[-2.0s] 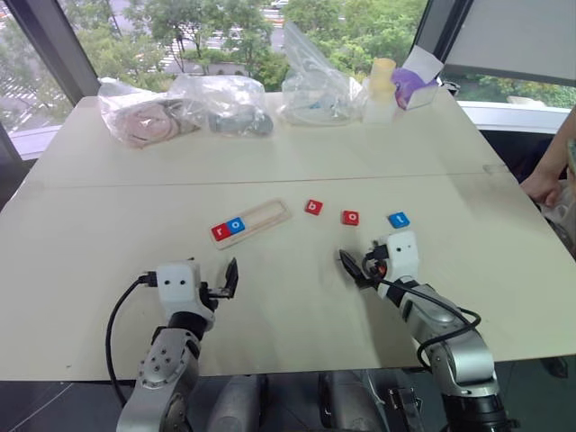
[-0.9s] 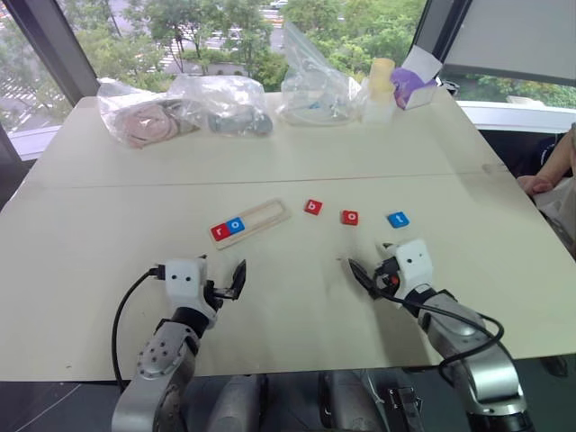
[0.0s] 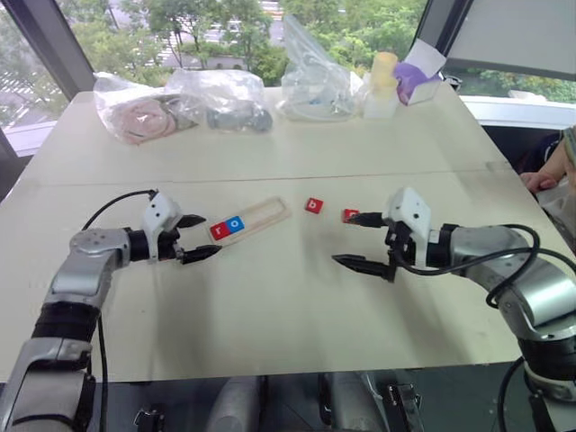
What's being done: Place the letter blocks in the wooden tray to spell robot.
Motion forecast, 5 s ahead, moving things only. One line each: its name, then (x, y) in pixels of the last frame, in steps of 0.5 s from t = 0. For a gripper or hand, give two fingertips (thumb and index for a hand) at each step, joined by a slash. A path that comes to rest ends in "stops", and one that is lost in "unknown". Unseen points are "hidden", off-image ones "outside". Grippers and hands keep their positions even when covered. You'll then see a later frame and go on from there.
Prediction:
wooden tray: (249, 222) (250, 222) (253, 221) (259, 232) (284, 269) (295, 284) (297, 290) (295, 290) (292, 290) (289, 290) (285, 290)
red letter r block: (220, 230) (220, 230) (224, 229) (230, 238) (250, 269) (260, 283) (262, 288) (260, 288) (256, 289) (253, 289) (250, 290)
blue letter o block: (234, 224) (235, 224) (239, 223) (252, 229) (275, 265) (285, 279) (287, 285) (285, 285) (282, 286) (280, 287) (276, 287)
left gripper: (206, 219)/(222, 247) (220, 218)/(232, 245) (223, 215)/(237, 244) (232, 229)/(240, 252) (255, 260)/(258, 289) (268, 271)/(269, 312) (263, 272)/(268, 316) (241, 264)/(253, 308) (233, 259)/(249, 302) (233, 257)/(251, 299) (234, 253)/(253, 294)
right gripper: (346, 220)/(331, 257) (346, 220)/(328, 257) (347, 219)/(327, 256) (346, 218)/(326, 256) (345, 218)/(326, 256) (342, 218)/(323, 256) (333, 211)/(313, 245) (323, 197)/(299, 224) (315, 183)/(292, 206) (310, 182)/(286, 201) (306, 185)/(280, 195)
human hand on the left: (541, 185)/(531, 191) (542, 186)/(532, 192) (540, 188)/(530, 194) (539, 189)/(529, 195) (541, 190)/(531, 196) (541, 190)/(531, 196) (538, 187)/(528, 193) (535, 184)/(526, 189) (530, 180)/(521, 184) (527, 177)/(517, 181) (522, 173)/(512, 178)

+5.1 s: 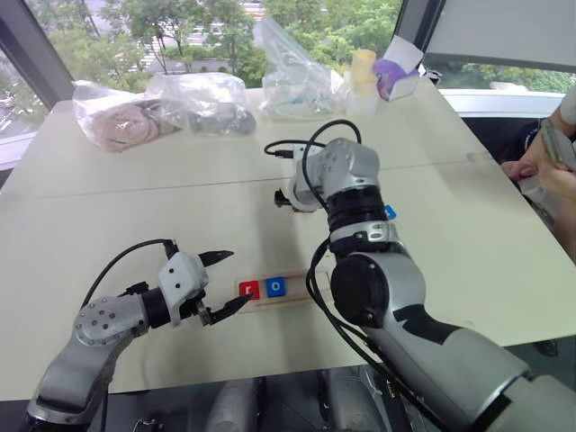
left gripper: (234, 252)/(253, 293) (232, 254)/(251, 293) (235, 256)/(259, 293) (228, 259)/(257, 295) (232, 258)/(260, 296) (244, 252)/(268, 291) (255, 250)/(274, 290) (258, 248)/(275, 288) (259, 250)/(276, 291) (258, 249)/(276, 290) (254, 254)/(272, 294)
right gripper: (305, 185)/(279, 193) (302, 190)/(275, 198) (302, 194)/(275, 200) (301, 199)/(282, 204) (316, 197)/(302, 202) (341, 189)/(329, 196) (378, 223)/(367, 234) (390, 261)/(377, 274) (386, 257)/(372, 278) (386, 239)/(380, 278) (381, 251)/(388, 291)
human hand on the left: (521, 173)/(511, 177) (514, 169)/(504, 174) (512, 169)/(502, 174) (511, 169)/(501, 174) (514, 171)/(504, 175) (519, 173)/(509, 178) (528, 178)/(518, 183) (531, 180)/(521, 185) stops

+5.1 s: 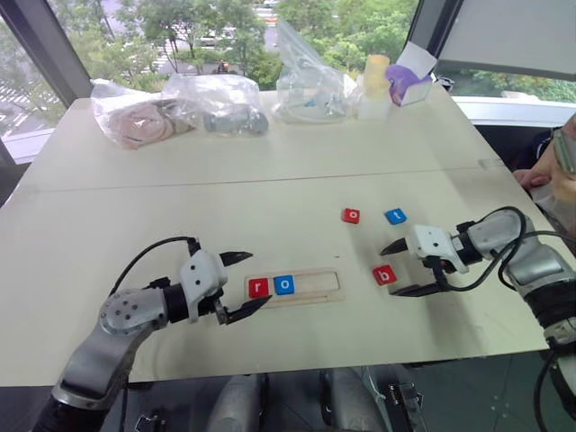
red letter b block: (384, 274) (364, 275) (328, 274) (307, 279) (303, 282) (303, 282) (302, 281) stops
left gripper: (253, 255)/(272, 294) (245, 264)/(263, 307) (240, 267)/(257, 310) (240, 264)/(258, 307) (241, 264)/(260, 306) (244, 264)/(263, 307) (246, 263)/(265, 306) (247, 263)/(266, 305) (252, 259)/(271, 301) (257, 255)/(276, 297) (260, 253)/(278, 294)
right gripper: (380, 254)/(390, 293) (363, 264)/(367, 286) (329, 262)/(331, 284) (308, 267)/(310, 289) (301, 267)/(305, 297) (298, 255)/(302, 296) (297, 249)/(302, 289) (292, 251)/(297, 290) (328, 210)/(316, 241) (356, 193)/(331, 209) (358, 207)/(336, 214)

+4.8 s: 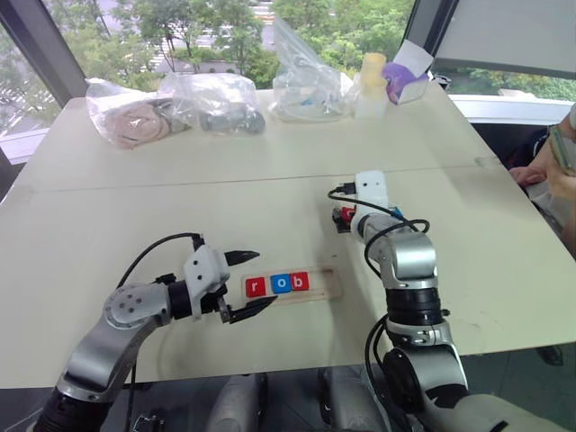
red letter o block: (347, 214) (349, 215) (378, 252) (386, 267) (388, 270) (387, 270) (383, 271) (345, 278) (322, 275) (324, 275) (326, 278)
right gripper: (360, 203)/(334, 212) (356, 212)/(339, 217) (383, 247)/(366, 257) (392, 248)/(366, 267) (401, 253)/(391, 287) (390, 258)/(393, 292) (380, 261)/(384, 281) (341, 267)/(345, 289) (318, 265)/(320, 285) (320, 265)/(323, 286) (322, 266)/(326, 288)

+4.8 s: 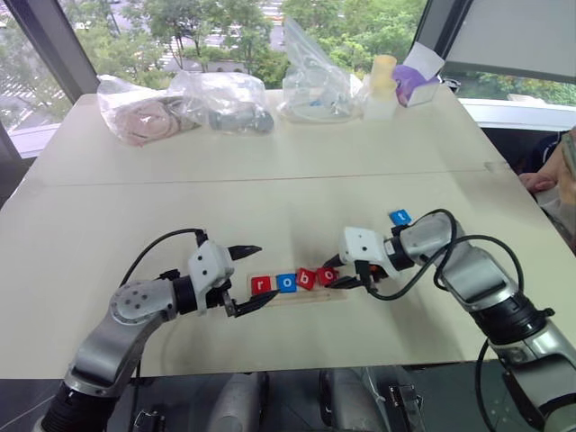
blue letter o block: (286, 283) (286, 283) (284, 283) (284, 283) (284, 283) (284, 283) (283, 283) (283, 283) (279, 283) (274, 283) (272, 283)
red letter b block: (305, 278) (305, 278) (303, 278) (303, 279) (305, 281) (304, 281) (303, 281) (302, 280) (297, 281) (291, 282) (289, 282)
red letter o block: (327, 276) (326, 280) (323, 279) (323, 280) (324, 280) (323, 280) (323, 279) (321, 279) (315, 279) (309, 280) (307, 280)
left gripper: (263, 247)/(279, 290) (264, 247)/(280, 289) (264, 247)/(280, 289) (250, 257)/(265, 300) (251, 249)/(266, 293) (254, 251)/(269, 294) (257, 253)/(272, 295) (258, 253)/(274, 295) stops
right gripper: (323, 265)/(326, 286) (321, 268)/(326, 292) (304, 244)/(310, 286) (296, 221)/(289, 259) (296, 236)/(294, 275) (315, 236)/(311, 275) (334, 236)/(327, 274) (339, 242)/(332, 280) (332, 245)/(326, 284) (325, 244)/(320, 284) (339, 233)/(330, 269)
human hand on the left: (537, 185)/(528, 190) (537, 185)/(528, 190) (534, 183)/(525, 187) (534, 183)/(525, 187) (534, 183)/(525, 187) (532, 182)/(523, 187) (531, 182)/(522, 186) (530, 182)/(521, 186) (530, 182)/(521, 186) (529, 182)/(520, 185) (527, 185)/(517, 181)

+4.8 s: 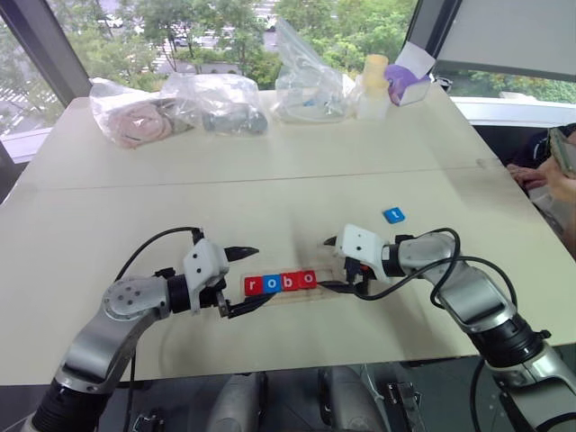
blue letter t block: (393, 215) (393, 215) (392, 217) (387, 234) (377, 274) (378, 275) (379, 275) (360, 275) (334, 275) (329, 277) (328, 277)
right gripper: (323, 243)/(318, 283) (364, 219)/(349, 248) (396, 203)/(375, 221) (392, 227)/(377, 239) (383, 256)/(357, 281) (382, 256)/(368, 286) (381, 256)/(379, 291) (359, 263)/(361, 286) (335, 264)/(336, 286) (330, 263)/(332, 290) (330, 251)/(334, 288)

